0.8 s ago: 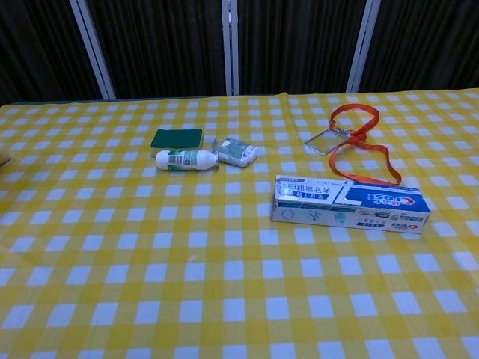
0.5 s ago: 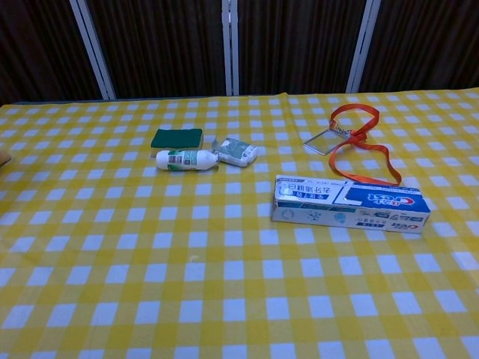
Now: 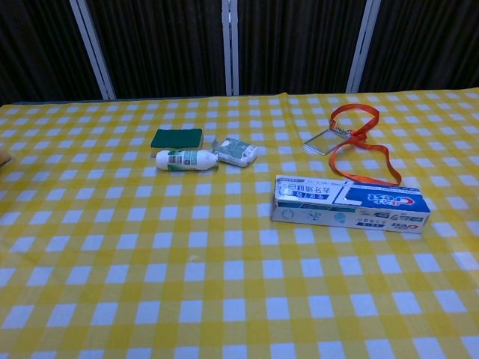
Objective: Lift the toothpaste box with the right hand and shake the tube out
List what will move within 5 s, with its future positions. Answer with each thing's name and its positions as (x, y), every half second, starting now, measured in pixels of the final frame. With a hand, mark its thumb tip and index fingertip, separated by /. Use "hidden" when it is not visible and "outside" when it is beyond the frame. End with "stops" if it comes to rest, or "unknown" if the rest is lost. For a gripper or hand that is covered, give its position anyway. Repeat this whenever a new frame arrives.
blue and white toothpaste box: (350, 204) (350, 204) (350, 205) (350, 200) (364, 146) (387, 54) (403, 1) (426, 13) (438, 13) (452, 3) (429, 80)
toothpaste tube: hidden hidden hidden hidden hidden hidden hidden hidden (329, 135) (279, 158) (246, 178)
right robot hand: outside (420, 211)/(385, 156) (388, 215)/(363, 170) (363, 214)/(344, 175) (383, 160)/(353, 119) (410, 102)/(369, 60) outside (473, 7)/(410, 11) outside outside outside

